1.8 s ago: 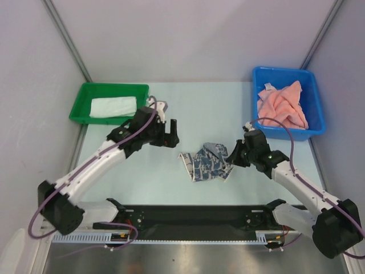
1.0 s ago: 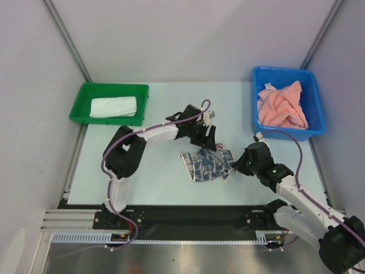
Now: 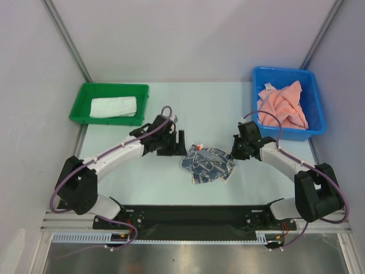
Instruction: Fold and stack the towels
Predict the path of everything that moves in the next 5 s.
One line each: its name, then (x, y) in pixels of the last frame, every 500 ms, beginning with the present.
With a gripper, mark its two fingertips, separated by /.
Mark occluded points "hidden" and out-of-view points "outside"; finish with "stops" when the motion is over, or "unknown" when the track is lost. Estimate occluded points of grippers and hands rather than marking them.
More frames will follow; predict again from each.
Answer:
blue patterned towel: (209, 164) (209, 163) (210, 163) (210, 164) (208, 170) (208, 172) (208, 172) (208, 172) (208, 163) (206, 141) (201, 128)
robot's left gripper: (172, 154)/(186, 154) (174, 147)/(186, 145) (181, 155)/(192, 154) (196, 163)/(196, 163) (189, 180)/(200, 183) (188, 149)/(198, 150) (192, 154)/(199, 157) (196, 156)/(197, 157) (194, 139)/(194, 139) (177, 105)/(177, 105) (169, 88)/(169, 88)
robot's right gripper: (230, 157)/(230, 157) (234, 159)/(234, 159) (236, 158)/(236, 158) (233, 150)/(233, 150) (235, 167)/(235, 167) (234, 166)/(234, 166) (233, 166)/(233, 166) (233, 166)/(233, 166) (230, 144)/(230, 144) (238, 107)/(238, 107) (238, 97)/(238, 97)

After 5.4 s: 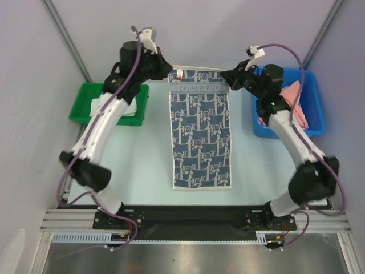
blue patterned towel: (201, 129) (198, 125) (198, 134) (197, 142) stops
robot's left gripper: (170, 67)/(170, 67) (175, 82)/(175, 82) (173, 106)/(173, 106) (174, 131)/(174, 131) (163, 149)/(169, 148) (158, 152)/(170, 149) (163, 158)/(172, 155) (159, 162)/(170, 160) (159, 156)/(171, 153) (160, 157)/(171, 155) (165, 156)/(168, 156)
robot's right gripper: (223, 72)/(223, 72) (216, 84)/(216, 84) (218, 110)/(218, 110) (220, 136)/(220, 136) (226, 151)/(229, 151) (217, 150)/(221, 152) (211, 145)/(215, 146) (219, 159)/(222, 159) (215, 159)/(218, 160) (216, 161)/(219, 163) (216, 163)/(218, 164)

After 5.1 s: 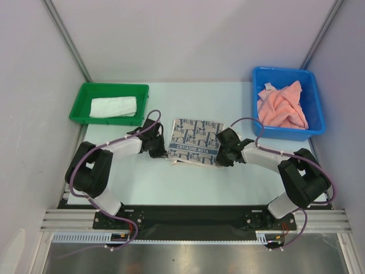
robot's left gripper: (167, 156)/(167, 156) (170, 147)/(170, 147) (175, 158)/(175, 158) (174, 164)/(174, 164) (171, 157)/(171, 157) (171, 151)/(171, 151) (169, 156)/(169, 156) (165, 126)/(176, 127) (172, 116)/(180, 119) (176, 119)/(182, 121) (179, 119)/(180, 119)
robot's right gripper: (217, 164)/(217, 164) (218, 154)/(218, 154) (229, 159)/(229, 159) (228, 165)/(228, 165) (224, 165)/(224, 165) (220, 162)/(220, 162) (221, 167)/(221, 167) (219, 149)/(226, 151) (222, 125)/(228, 124) (225, 131)/(230, 130) (224, 130)/(229, 129)

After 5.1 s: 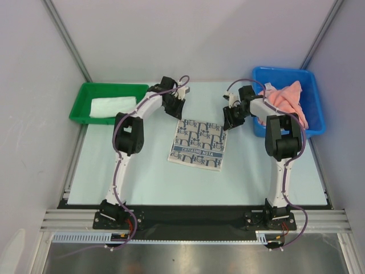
blue patterned towel: (198, 144) (198, 144) (198, 142) (198, 128) (213, 126) (225, 142) (205, 156) (196, 172) (205, 178) stops
robot's left gripper: (179, 118)/(181, 119) (178, 117)/(182, 119) (180, 119)/(180, 119) (175, 102)/(175, 102) (164, 94)/(164, 94) (181, 124)/(185, 126) (171, 122)/(177, 124) (165, 121)/(173, 124) (196, 148)/(202, 154) (204, 172)/(208, 180) (202, 180)/(206, 188)
robot's right gripper: (225, 130)/(228, 128) (223, 128)/(227, 127) (224, 127)/(224, 127) (224, 108)/(224, 108) (230, 103)/(230, 103) (221, 125)/(221, 125) (198, 142)/(198, 142) (211, 139)/(211, 139) (224, 147)/(224, 147) stops

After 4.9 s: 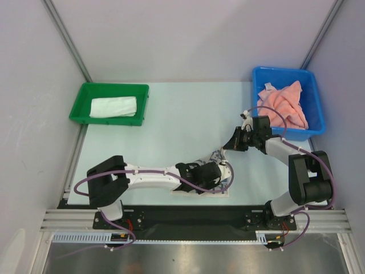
blue patterned towel: (205, 178) (205, 177) (205, 169) (203, 154) (202, 144) (204, 136) (199, 160) (195, 149) (194, 143) stops
robot's left gripper: (202, 178)/(206, 186) (201, 185)/(202, 187) (190, 162)/(190, 162) (176, 128)/(176, 128) (177, 125)/(177, 125) (175, 136)/(175, 136) (174, 137)/(174, 137) (173, 111)/(176, 114) (167, 119)/(173, 121) (172, 153)/(177, 155) (172, 157)/(173, 158)
robot's right gripper: (224, 147)/(224, 147) (224, 147)/(224, 147) (226, 144)/(226, 144) (225, 125)/(225, 125) (228, 114)/(228, 114) (233, 129)/(233, 129) (220, 136)/(220, 136) (213, 116)/(215, 115) (215, 121)/(219, 121) (223, 152)/(227, 153) (223, 156)/(224, 157)

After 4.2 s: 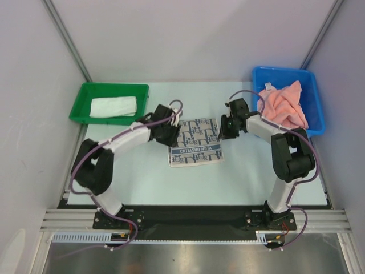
robot's left gripper: (169, 143)/(175, 145) (170, 157)/(176, 158) (172, 158)/(172, 158) (169, 157)/(174, 158) (171, 163)/(173, 163) (171, 159)/(171, 159) (169, 157)/(169, 157) (171, 158)/(171, 158) (173, 153)/(173, 153) (175, 155)/(175, 155) (171, 155)/(171, 155)
robot's right gripper: (219, 138)/(222, 138) (223, 157)/(227, 157) (223, 157)/(223, 157) (222, 157)/(225, 157) (221, 160)/(222, 160) (221, 159)/(221, 159) (219, 154)/(219, 154) (218, 155)/(218, 155) (217, 155)/(217, 155) (216, 154)/(216, 154) (215, 153)/(215, 153)

